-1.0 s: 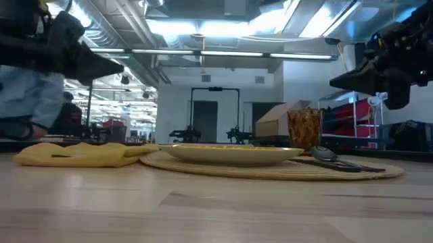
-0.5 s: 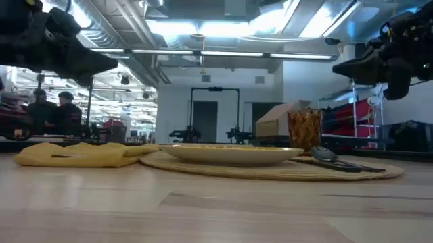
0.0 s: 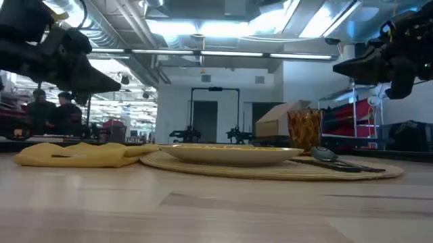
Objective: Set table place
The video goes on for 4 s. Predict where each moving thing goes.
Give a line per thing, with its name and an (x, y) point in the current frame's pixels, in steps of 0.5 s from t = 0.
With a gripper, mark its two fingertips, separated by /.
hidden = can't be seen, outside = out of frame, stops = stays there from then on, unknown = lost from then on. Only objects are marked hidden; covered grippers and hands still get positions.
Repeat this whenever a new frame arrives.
left gripper: (120, 88)/(120, 85) (120, 78)/(120, 76) (120, 63)/(120, 61) stops

